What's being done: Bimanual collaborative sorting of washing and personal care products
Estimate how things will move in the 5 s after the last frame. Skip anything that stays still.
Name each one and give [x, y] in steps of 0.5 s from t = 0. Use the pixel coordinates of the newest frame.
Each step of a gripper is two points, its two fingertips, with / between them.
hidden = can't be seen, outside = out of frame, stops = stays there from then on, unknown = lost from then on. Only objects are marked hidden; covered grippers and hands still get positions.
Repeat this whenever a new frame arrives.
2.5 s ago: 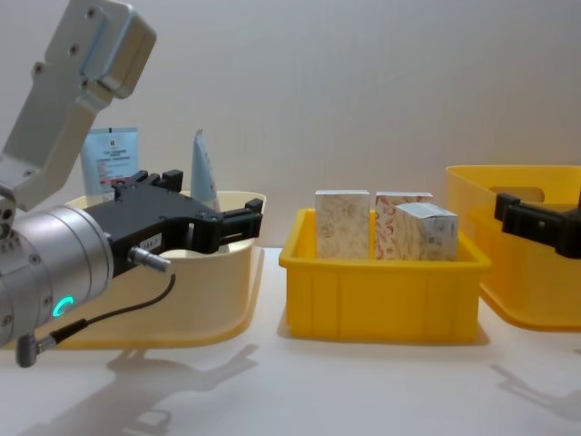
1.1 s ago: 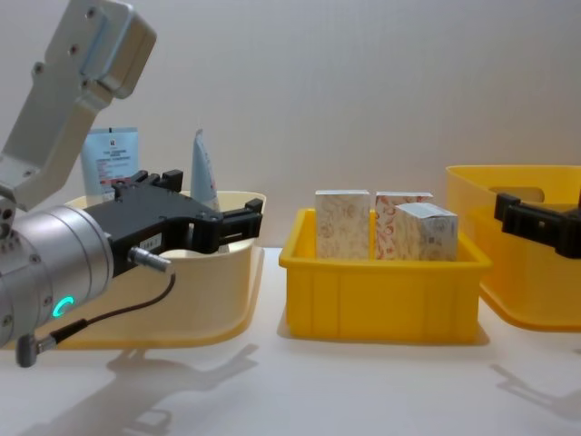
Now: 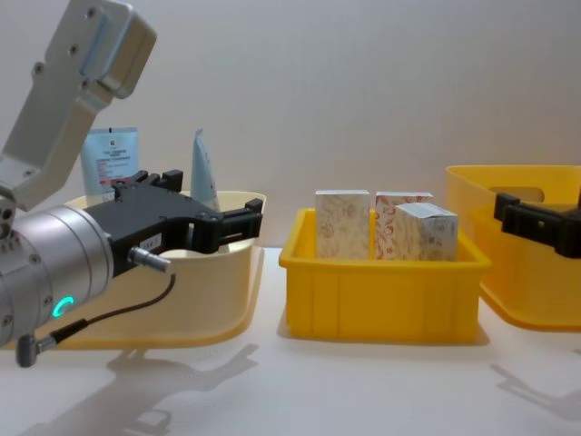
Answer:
beige floral tissue pack: [425, 257] [425, 257] [425, 257] [425, 257] [425, 257] [425, 257] [423, 256] [417, 255] [412, 253] [410, 221] [408, 143]
right gripper: [502, 206]/[579, 201] [473, 208]/[542, 202] [444, 209]/[503, 204] [415, 211]/[469, 205] [397, 215]/[468, 205] [391, 223]/[476, 208] [389, 228]/[465, 216] [391, 225]/[447, 216] [393, 222]/[429, 217] [392, 190]/[428, 186] [391, 111]/[425, 109]

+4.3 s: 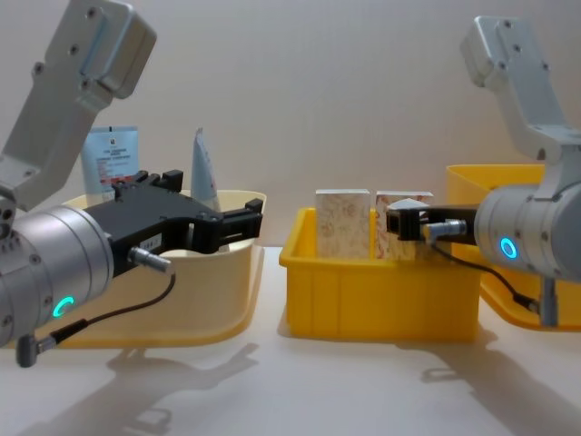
beige floral tissue pack: [411, 253] [409, 174] [406, 96] [415, 35] [469, 42] [522, 48] [544, 93] [522, 204] [505, 243] stops
right gripper: [392, 222]/[428, 217] [392, 142]/[426, 140] [391, 63]/[424, 62] [401, 1]/[433, 1] [452, 4]/[485, 5] [503, 7]/[537, 9] [522, 52]/[556, 52] [498, 143]/[551, 138] [475, 185]/[539, 178] [473, 182]/[537, 175] [504, 134]/[550, 128]

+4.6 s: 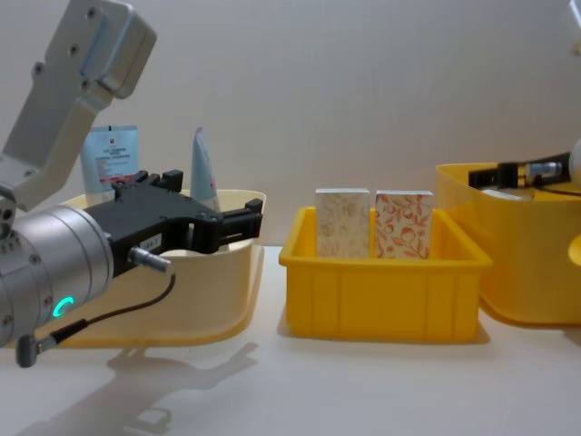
blue and white cleanser tube: [206, 216] [206, 216] [206, 216] [206, 216] [206, 216] [206, 216] [206, 216] [206, 216] [205, 216] [200, 215] [191, 213]
left gripper: [175, 179]/[256, 211] [170, 173]/[250, 205] [164, 167]/[244, 199] [162, 164]/[240, 195] [170, 171]/[243, 201] [179, 178]/[247, 206] [186, 185]/[249, 212] [184, 189]/[245, 220] [179, 179]/[239, 211] [167, 174]/[224, 204] [167, 179]/[212, 198]
right gripper: [474, 180]/[537, 173] [512, 122]/[553, 116] [550, 64]/[569, 59] [579, 18]/[579, 14] outside outside outside outside outside outside outside

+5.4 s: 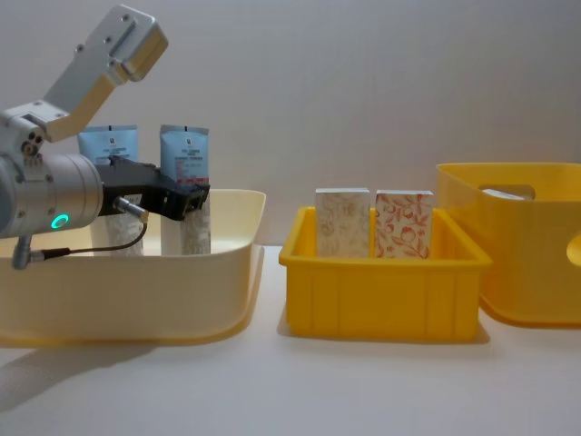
blue and white cleanser tube: [185, 213] [176, 204] [173, 159] [189, 98] [221, 50] [250, 19] [265, 7] [269, 3] stops
left gripper: [169, 183]/[203, 194] [166, 170]/[197, 179] [164, 125]/[193, 134] [178, 62]/[206, 69] [206, 15]/[233, 17] outside outside outside outside outside outside
right gripper: outside outside outside outside outside outside outside outside outside [519, 0]/[574, 0] [471, 0]/[527, 0]

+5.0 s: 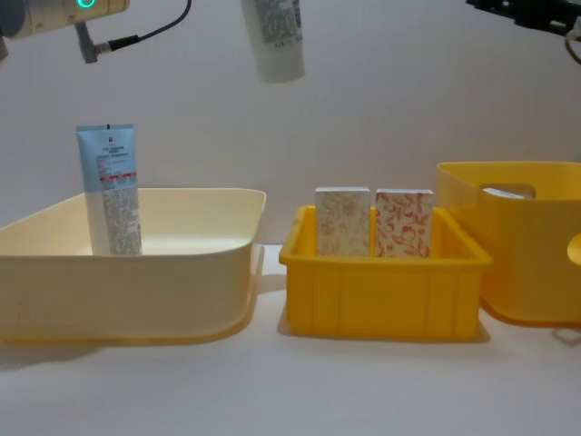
blue and white cleanser tube: [271, 1] [287, 4] [303, 8] [314, 10] stops
right gripper: [471, 0]/[527, 0] [434, 18]/[488, 13] [398, 36]/[450, 26] [366, 44]/[421, 32] [342, 38]/[403, 29] [325, 39]/[389, 30] [311, 38]/[377, 32] [300, 30]/[366, 26] [290, 22]/[354, 20] [282, 14]/[346, 13] [283, 10]/[332, 9]

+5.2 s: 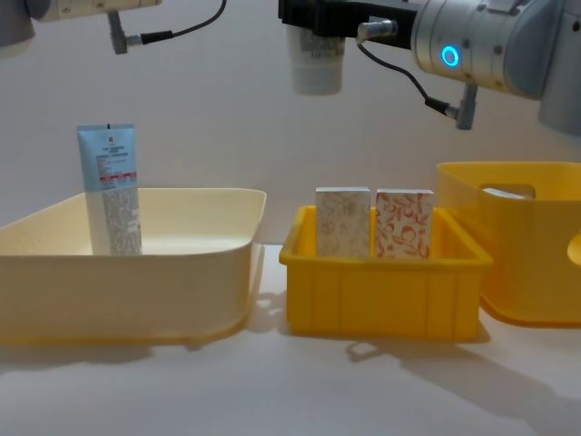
blue and white cleanser tube: [315, 11] [314, 11] [328, 8] [345, 4] [362, 0] [463, 10] [548, 36] [578, 79] hidden hidden hidden
right gripper: [284, 9]/[325, 8] [286, 8]/[322, 7] [302, 6]/[337, 5] [322, 3]/[356, 3] [341, 0]/[375, 0] [442, 12]/[475, 12] [530, 43]/[563, 41] [572, 88]/[579, 86] [575, 112]/[579, 108] [576, 119]/[579, 115] [577, 121]/[579, 116]

